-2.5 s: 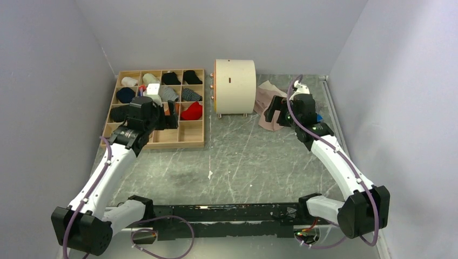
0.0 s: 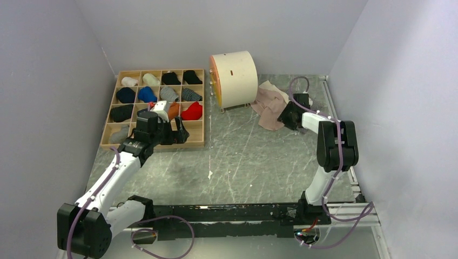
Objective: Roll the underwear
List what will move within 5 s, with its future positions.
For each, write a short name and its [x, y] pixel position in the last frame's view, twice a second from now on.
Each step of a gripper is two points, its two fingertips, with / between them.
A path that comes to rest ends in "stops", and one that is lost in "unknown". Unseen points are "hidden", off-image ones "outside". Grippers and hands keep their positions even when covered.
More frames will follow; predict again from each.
pink underwear with cream waistband: [270, 105] [269, 103] [271, 116] [250, 143] [232, 165] [237, 165] [237, 165] [237, 165] [241, 146] [244, 133] [240, 164]
robot's left gripper: [170, 135]/[188, 134] [170, 136]/[188, 135] [172, 131]/[190, 129] [172, 136]/[189, 135] [173, 147]/[190, 146] [183, 151]/[198, 152] [193, 171]/[206, 169] [205, 173]/[214, 171] [219, 153]/[219, 153] [216, 151]/[216, 151] [195, 186]/[210, 185]
robot's right gripper: [279, 120]/[285, 125] [280, 114]/[280, 114] [269, 106]/[269, 106] [247, 124]/[247, 124] [260, 161]/[262, 162] [268, 153]/[280, 160] [264, 165]/[275, 172] [260, 169]/[266, 173] [263, 146]/[264, 146] [272, 141]/[272, 142] [271, 159]/[284, 166]

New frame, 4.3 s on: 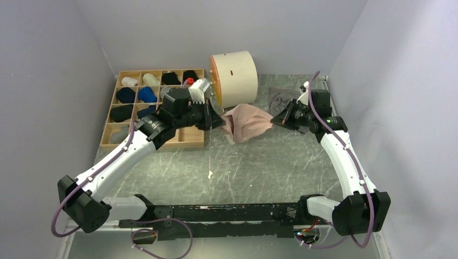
pink underwear with cream waistband: [245, 122] [241, 154] [238, 180] [238, 180] [240, 178] [259, 162] [260, 163] [264, 165] [268, 167] stops
robot's left gripper: [225, 123]/[225, 123] [199, 192]/[208, 192] [192, 165]/[210, 166] [189, 159]/[208, 161] [190, 158]/[208, 160] [207, 146]/[224, 150] [223, 151]/[234, 155] [260, 154]/[263, 157] [233, 153]/[247, 162] [253, 144]/[265, 149] [258, 144]/[267, 147]
robot's right gripper: [272, 121]/[272, 121] [270, 166]/[279, 172] [271, 154]/[280, 160] [266, 158]/[275, 160] [273, 152]/[273, 152] [286, 134]/[286, 134] [284, 137]/[285, 137] [287, 140]/[288, 140] stops

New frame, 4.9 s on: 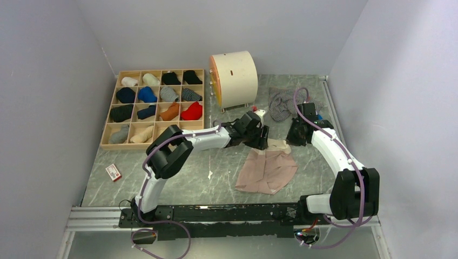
pink underwear with cream waistband: [268, 167] [268, 167] [268, 167] [260, 156] [250, 153] [247, 147] [242, 147] [245, 152] [252, 158] stops
robot's left gripper: [257, 144]/[267, 147] [258, 146]/[267, 148] [261, 149]/[261, 149] [238, 137]/[238, 137] [213, 146]/[213, 146] [228, 124]/[228, 124] [213, 130]/[213, 130] [212, 146]/[212, 146] [236, 127]/[240, 129] [217, 117]/[234, 124] [209, 156]/[224, 162]
robot's right gripper: [288, 142]/[288, 142] [288, 142]/[288, 142] [288, 141]/[288, 141] [290, 136]/[290, 136] [290, 138]/[290, 138] [283, 129]/[283, 129] [285, 130]/[285, 130] [286, 140]/[286, 140] [284, 130]/[286, 132] [283, 119]/[290, 123] [277, 154]/[283, 158]

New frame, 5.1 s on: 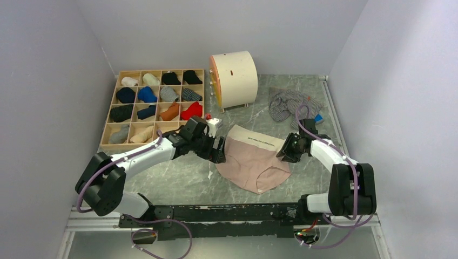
robot's right gripper: [278, 155]/[283, 159] [288, 161]/[294, 167] [288, 159]/[294, 165] [288, 169]/[294, 175] [291, 173]/[291, 174] [293, 173]/[296, 177] [286, 170]/[292, 176] [290, 171]/[291, 171] [293, 172]/[293, 172] [295, 175]/[297, 178] [290, 150]/[298, 156]

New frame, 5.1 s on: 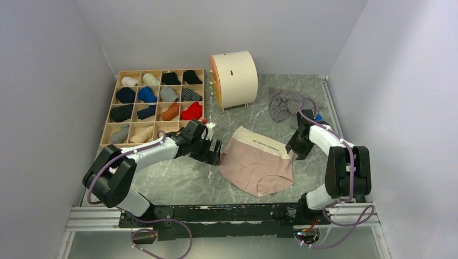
pink underwear with cream waistband: [257, 162] [256, 162] [255, 162] [251, 162] [248, 162] [247, 162] [246, 162] [246, 162] [245, 162] [245, 162] [253, 162]
robot's left gripper: [204, 158]/[220, 163] [210, 157]/[223, 161] [219, 158]/[220, 158] [209, 157]/[209, 157] [202, 156]/[212, 157] [208, 154]/[208, 154] [201, 155]/[208, 156] [194, 150]/[211, 152] [192, 155]/[209, 158] stops
robot's right gripper: [289, 153]/[297, 158] [296, 152]/[299, 154] [286, 131]/[293, 135] [244, 135]/[248, 137] [232, 132]/[233, 133] [230, 128]/[233, 129] [229, 128]/[235, 130] [261, 141]/[272, 146] [274, 151]/[283, 156] [269, 148]/[277, 152] [282, 150]/[289, 155]

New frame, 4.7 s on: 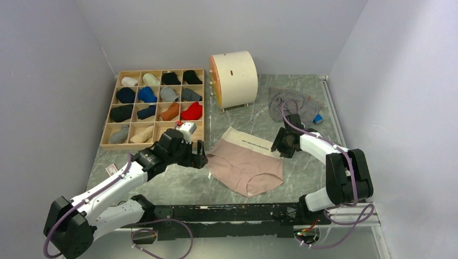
pink underwear with cream waistband: [245, 162] [254, 162] stops
robot's left gripper: [190, 157]/[207, 160] [194, 158]/[211, 162] [212, 146]/[227, 149] [219, 147]/[228, 149] [219, 149]/[227, 151] [220, 152]/[222, 153] [222, 153]/[222, 153] [222, 153]/[222, 153] [217, 151]/[217, 151] [211, 147]/[211, 148] [230, 150]/[231, 150]
robot's right gripper: [273, 150]/[281, 155] [282, 150]/[291, 155] [260, 136]/[268, 140] [246, 131]/[253, 134] [237, 130]/[244, 133] [236, 128]/[241, 131] [236, 128]/[240, 129] [238, 129]/[239, 130] [236, 131]/[236, 131] [231, 120]/[231, 120] [248, 122]/[248, 122]

